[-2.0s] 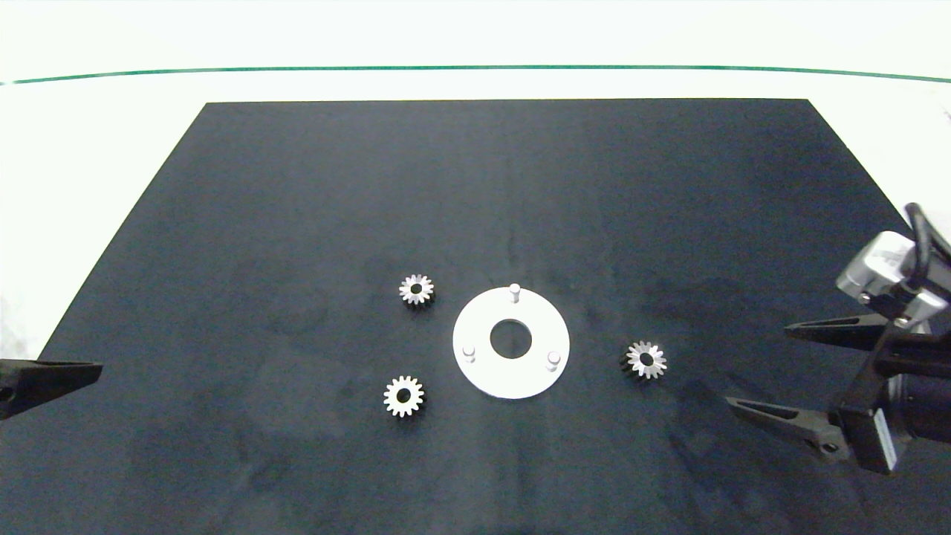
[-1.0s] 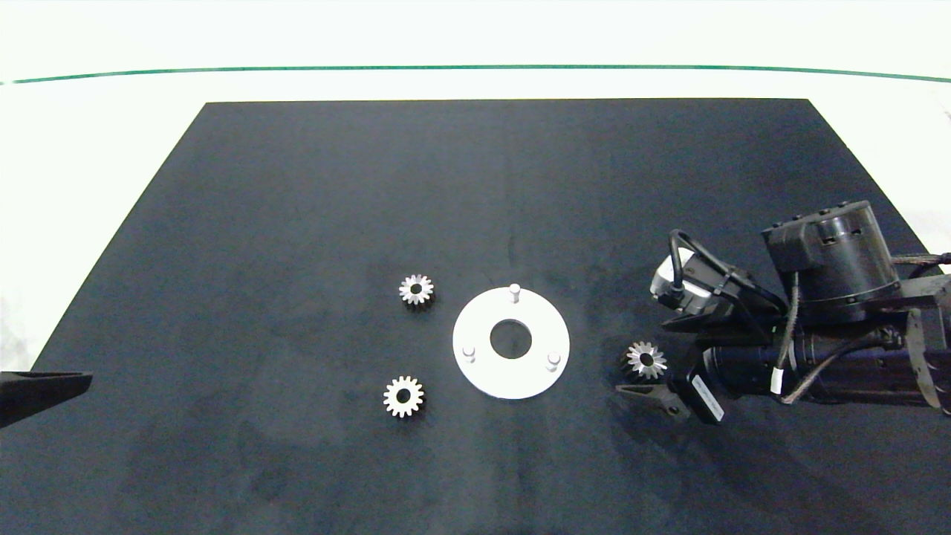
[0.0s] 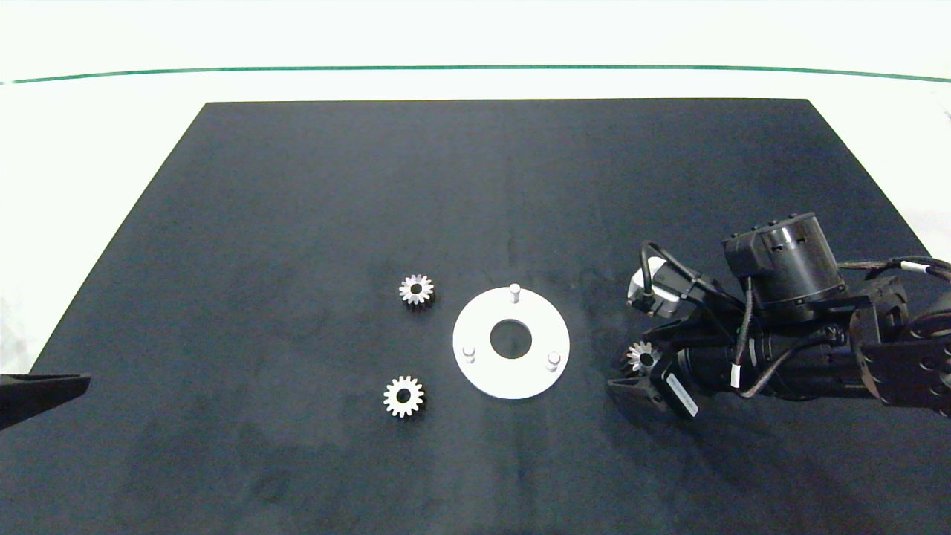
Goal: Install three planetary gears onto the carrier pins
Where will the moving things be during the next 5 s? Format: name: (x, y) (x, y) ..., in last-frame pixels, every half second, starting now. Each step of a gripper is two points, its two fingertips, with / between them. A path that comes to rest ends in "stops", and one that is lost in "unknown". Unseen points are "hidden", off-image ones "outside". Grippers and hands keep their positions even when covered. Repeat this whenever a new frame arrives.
small silver gear: (645, 360) (645, 360) (645, 360) (639, 357) (632, 354) (600, 336) (568, 336) (559, 343) (557, 350) stops
robot's right gripper: (614, 377)/(647, 334) (621, 372)/(647, 338) (629, 369)/(649, 343) (631, 368)/(644, 351) (625, 372)/(636, 351) (590, 340)/(603, 318) (551, 341)/(564, 320) (543, 352)/(556, 331) (546, 356)/(558, 336) stops

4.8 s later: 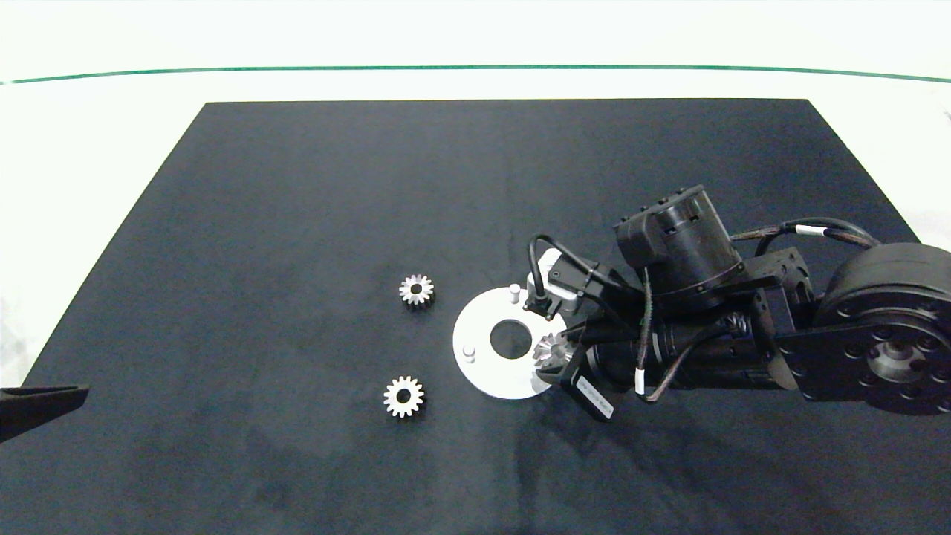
robot's right gripper: (543, 362)/(555, 341) (543, 364)/(555, 343) (545, 367)/(557, 346) (547, 365)/(560, 345) (551, 361)/(563, 341) (553, 360)/(565, 339) (553, 362)/(565, 342) (552, 364)/(564, 343) (554, 369)/(566, 349) (552, 365)/(564, 345) (534, 392)/(576, 322)

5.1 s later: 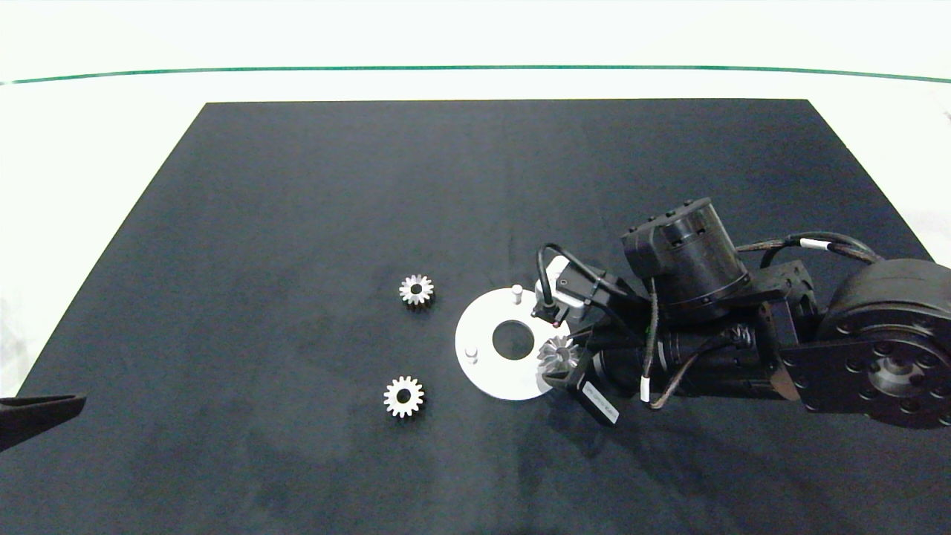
robot's left gripper: outside/(67, 394) outside/(77, 393) (25, 338)/(142, 380) (176, 334)/(269, 385) (264, 363)/(347, 412) (296, 369)/(377, 407) (339, 368)/(416, 408) (369, 374)/(442, 422) (382, 369)/(448, 412) (385, 372)/(440, 407) (386, 378)/(429, 406)
robot's right gripper: (534, 392)/(576, 322) (541, 384)/(585, 314) (628, 365)/(688, 295) (738, 326)/(817, 269) (769, 301)/(858, 254) (784, 292)/(877, 247) (783, 292)/(876, 247) (782, 293)/(875, 248) (781, 295)/(872, 249) stops

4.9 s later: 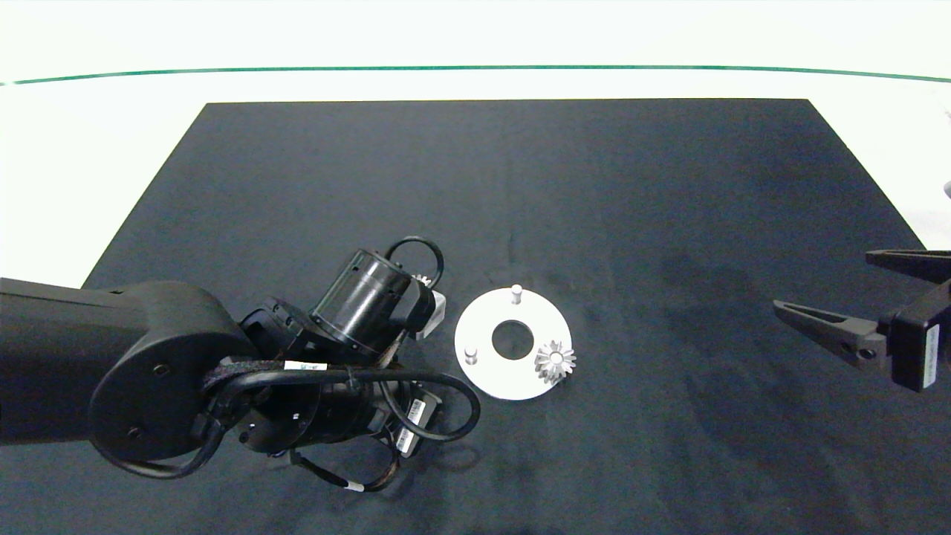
small silver gear: hidden hidden hidden hidden (441, 327) hidden hidden hidden hidden hidden (467, 360)
robot's left gripper: (385, 378)/(430, 407) (390, 382)/(424, 403) (394, 388)/(417, 403) (395, 377)/(409, 387) (441, 327)/(455, 338) (472, 328)/(485, 338) (461, 337)/(473, 348) (456, 341)/(469, 352) (434, 319)/(500, 375) (435, 305)/(503, 357) (383, 245)/(454, 277)
robot's right gripper: (778, 300)/(868, 253) (779, 300)/(869, 252) (780, 299)/(871, 252) (781, 299)/(872, 251) (795, 294)/(889, 245) (802, 292)/(898, 241) stops

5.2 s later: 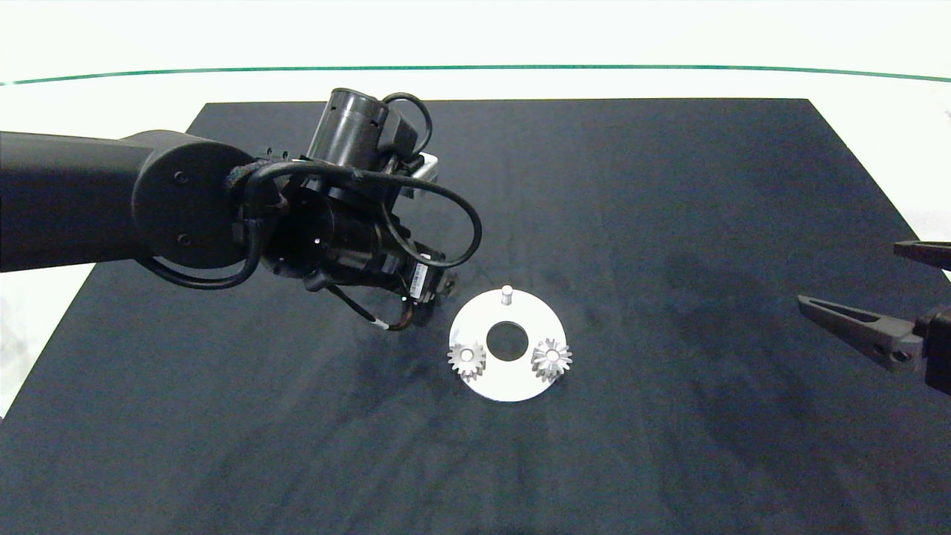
robot's left gripper: (378, 249)/(448, 279) (374, 265)/(443, 290) (376, 274)/(442, 296) (383, 277)/(438, 294) (387, 279)/(432, 293) (391, 281)/(425, 292) (395, 280)/(419, 287) (400, 276)/(414, 280) (435, 253)/(447, 258) (486, 264)/(498, 270) (498, 266)/(510, 272)

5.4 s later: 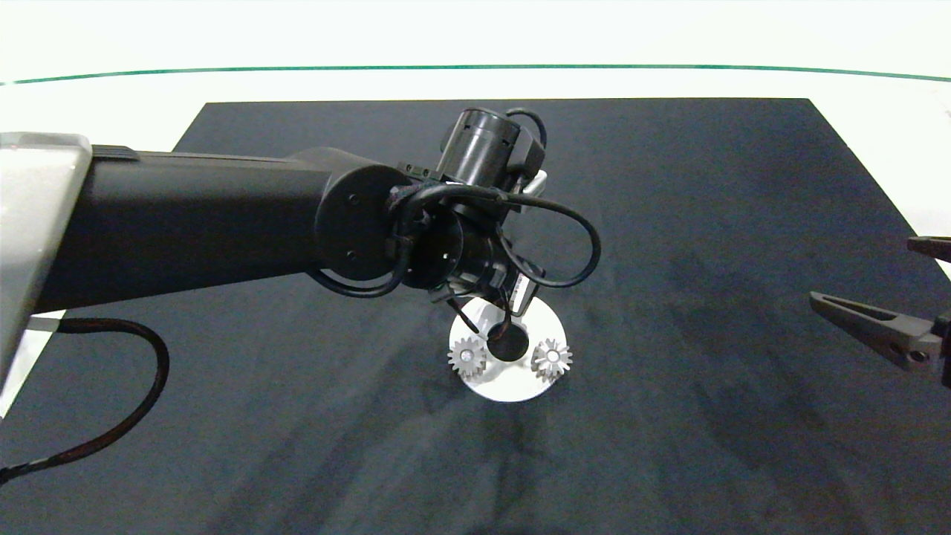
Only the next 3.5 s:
robot's left gripper: (497, 270)/(508, 276) (496, 277)/(507, 283) (499, 275)/(510, 281) (499, 275)/(510, 281) (471, 259)/(539, 297) (464, 251)/(535, 288) (351, 236)/(436, 275) (31, 247)/(172, 276)
robot's right gripper: (815, 292)/(913, 239) (814, 292)/(912, 239) (814, 292)/(912, 239) (815, 291)/(913, 239) (815, 292)/(913, 239) (830, 288)/(933, 237) outside outside

